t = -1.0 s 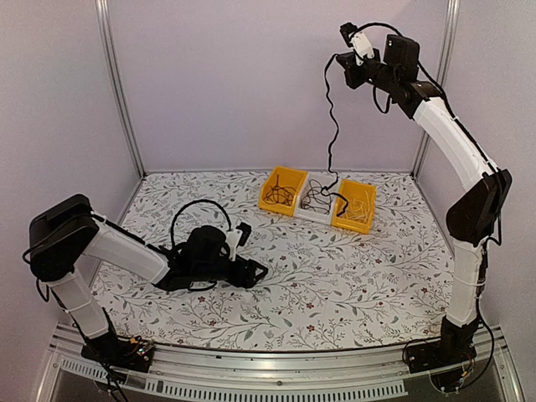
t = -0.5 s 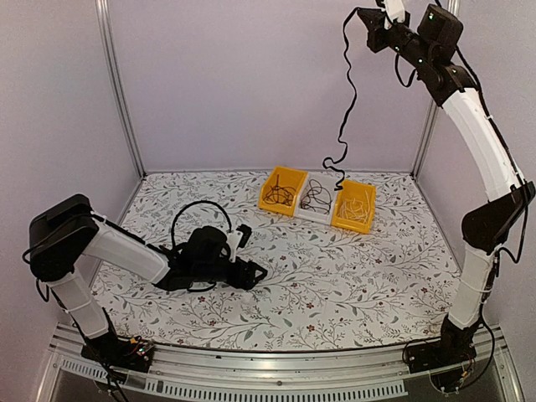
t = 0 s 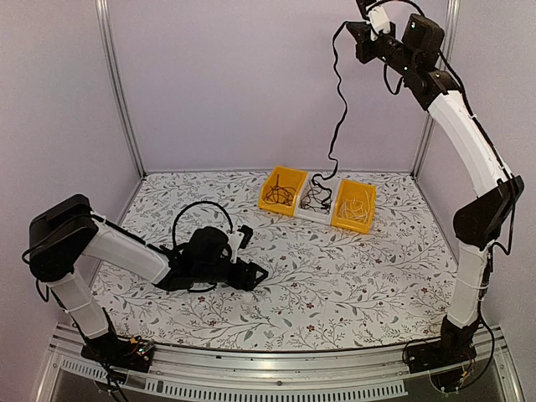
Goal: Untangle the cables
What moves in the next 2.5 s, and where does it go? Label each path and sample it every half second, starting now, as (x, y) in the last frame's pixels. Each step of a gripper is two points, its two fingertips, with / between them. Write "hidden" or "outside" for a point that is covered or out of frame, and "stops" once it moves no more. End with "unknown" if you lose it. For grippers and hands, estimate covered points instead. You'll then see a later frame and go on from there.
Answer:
thick black cable: (341, 121) (322, 148) (319, 188) (317, 197) stops
robot's left gripper: (248, 267)/(267, 275) (247, 267)/(266, 275) (246, 268)/(265, 276) (244, 271)/(264, 279) (243, 273)/(262, 281) (241, 248)/(263, 263)
robot's right gripper: (348, 26)/(348, 26) (336, 65)/(336, 65) (327, 157)/(327, 157) (320, 179)/(320, 179) (322, 196)/(323, 195) (335, 191)/(340, 182)

